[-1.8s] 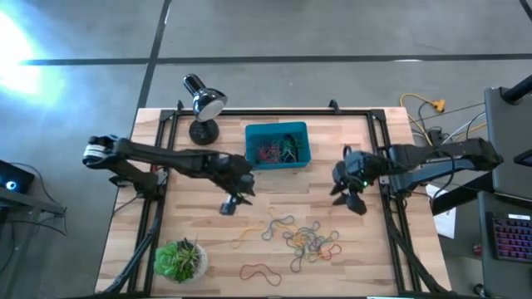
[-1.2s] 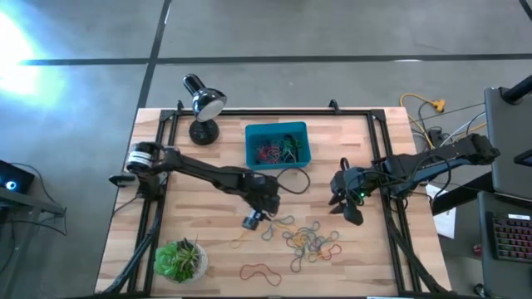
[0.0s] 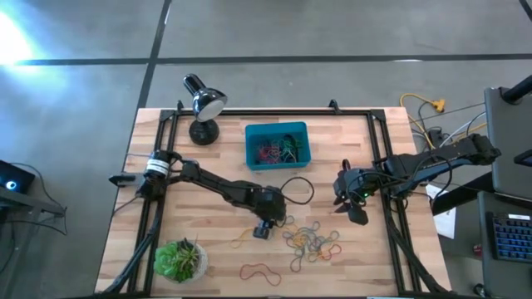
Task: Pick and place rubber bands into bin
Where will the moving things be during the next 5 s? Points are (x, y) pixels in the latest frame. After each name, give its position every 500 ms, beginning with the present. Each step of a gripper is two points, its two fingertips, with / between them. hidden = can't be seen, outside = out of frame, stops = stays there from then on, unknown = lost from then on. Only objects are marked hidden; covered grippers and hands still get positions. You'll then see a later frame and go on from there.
grey-green rubber band: (278, 227) (276, 224) (275, 220) (274, 213) (277, 205) (283, 186) (287, 151) stops
yellow rubber band: (283, 223) (284, 222) (285, 219) (283, 213) (279, 211) stops
robot's left gripper: (279, 218)/(277, 225) (278, 221)/(278, 222) (282, 217)/(282, 217) (279, 211)/(279, 211) (282, 207)/(282, 207) (293, 180)/(293, 180) (283, 139)/(283, 139) (282, 136)/(282, 136) (281, 136)/(283, 141) (280, 157)/(281, 164) (270, 173)/(270, 181)
robot's right gripper: (335, 212)/(334, 206) (336, 212)/(335, 206) (336, 212)/(335, 207) (335, 210)/(334, 206) (335, 210)/(334, 206) (335, 210)/(334, 206) (331, 206)/(331, 202) (329, 204)/(329, 201) (329, 203)/(328, 200) (329, 205)/(328, 201) (324, 220)/(322, 216)

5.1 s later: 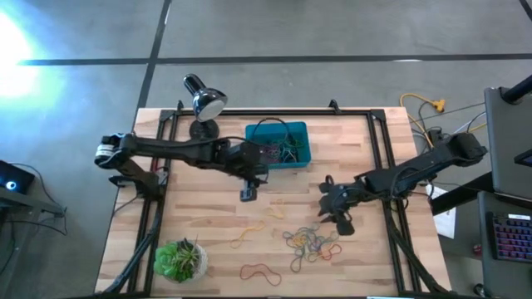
grey-green rubber band: (302, 232) (302, 232) (302, 232) (302, 232) (302, 232) (302, 211) (302, 190) (301, 171) (290, 160) (280, 149) (280, 150)
robot's left gripper: (267, 174)/(267, 182) (256, 176)/(256, 184) (253, 174)/(254, 182) (253, 174)/(253, 182) (253, 174)/(253, 182) (253, 174)/(253, 182) (253, 172)/(254, 180) (255, 172)/(256, 180) (258, 169)/(259, 177) stops
robot's right gripper: (321, 222)/(319, 217) (314, 229)/(311, 222) (313, 233)/(309, 226) (310, 231)/(309, 226) (312, 231)/(312, 230) (313, 227)/(313, 227) (307, 194)/(307, 194) (301, 151)/(301, 151) (290, 137)/(290, 137) (276, 137)/(276, 137) (277, 146)/(278, 140)

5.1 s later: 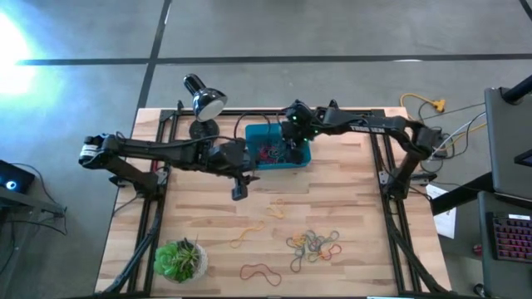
yellow rubber band: (276, 209) (276, 209) (276, 209) (276, 209) (276, 209) (276, 209) (276, 209) (277, 210) (278, 205) (278, 190) (277, 170)
robot's left gripper: (259, 169)/(260, 177) (245, 196)/(244, 203) (264, 202)/(262, 209) (277, 198)/(275, 205) (280, 194)/(278, 201) (281, 198)/(279, 205) (277, 208)/(274, 214) (271, 211)/(271, 212) (272, 205)/(272, 205) (278, 183)/(278, 183) (278, 159)/(278, 159)
robot's right gripper: (280, 151)/(281, 144) (306, 176)/(304, 170) (322, 190)/(321, 184) (330, 198)/(329, 193) (329, 202)/(329, 197) stops

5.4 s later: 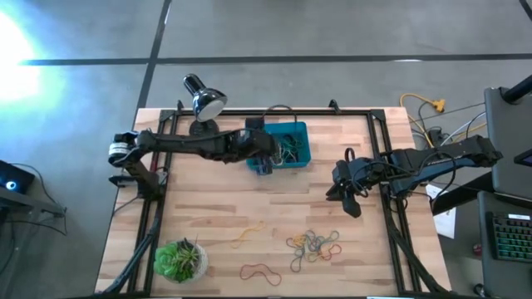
robot's left gripper: (275, 142)/(275, 142) (271, 135)/(271, 135) (274, 146)/(274, 148) (273, 156)/(273, 163) (267, 187)/(266, 195) (269, 196)/(269, 204) (273, 198)/(273, 206) (255, 182)/(256, 190) (245, 182)/(246, 189) stops
robot's right gripper: (326, 199)/(326, 196) (325, 198)/(325, 195) (324, 196)/(324, 193) (325, 196)/(324, 193) (324, 204)/(324, 201) (320, 217)/(318, 212) (310, 228)/(307, 224) (302, 238)/(300, 235) (296, 234)/(295, 232) stops

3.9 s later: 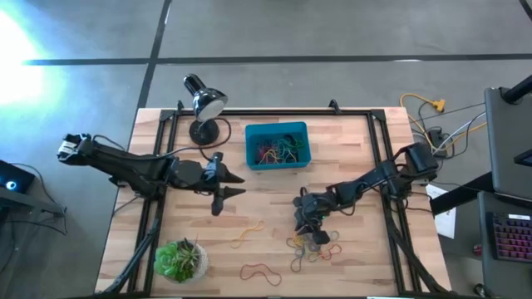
yellow rubber band: (299, 240) (299, 239) (299, 238) (299, 238) (292, 202) (285, 167) (281, 150) (279, 148) (282, 151) (284, 153) (286, 155)
robot's left gripper: (246, 182)/(246, 190) (244, 182)/(244, 190) (244, 182)/(244, 190) (242, 180)/(242, 188) (243, 177)/(243, 185) (245, 174)/(245, 183) (248, 172)/(249, 180) (254, 175)/(255, 183) (254, 175)/(255, 183) (248, 193)/(247, 202) (241, 222)/(237, 229)
robot's right gripper: (297, 235)/(295, 232) (296, 234)/(295, 231) (296, 231)/(296, 231) (293, 230)/(293, 230) (285, 209)/(285, 209) (281, 157)/(281, 157) (283, 134)/(283, 134) (278, 143)/(278, 143) (277, 145)/(279, 142) (285, 169)/(284, 164) (298, 187)/(297, 182)

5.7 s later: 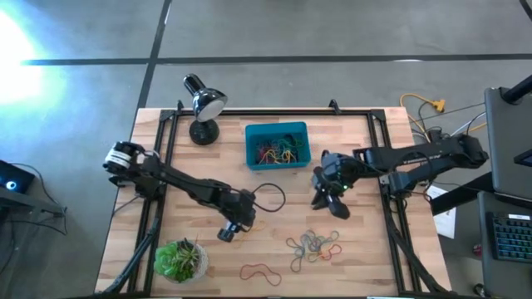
yellow rubber band: (247, 234) (247, 234) (249, 232) (251, 227) (250, 226) (251, 219) (254, 210) (256, 201) (267, 157) (268, 145) (269, 148)
robot's left gripper: (250, 224)/(247, 231) (261, 225)/(257, 232) (263, 224)/(260, 231) (271, 199)/(271, 206) (261, 204)/(260, 211) (257, 218)/(255, 224) (255, 220)/(255, 220) (268, 201)/(268, 201) (272, 143)/(272, 143) (269, 125)/(269, 125) (270, 131)/(271, 133)
robot's right gripper: (314, 209)/(312, 206) (321, 213)/(320, 210) (323, 216)/(322, 213) (322, 218)/(321, 215) (322, 218)/(321, 214) (322, 217)/(321, 214) (322, 217)/(321, 214) (321, 216)/(320, 212) (318, 211)/(318, 208) (313, 203)/(313, 200) (312, 201)/(312, 198)

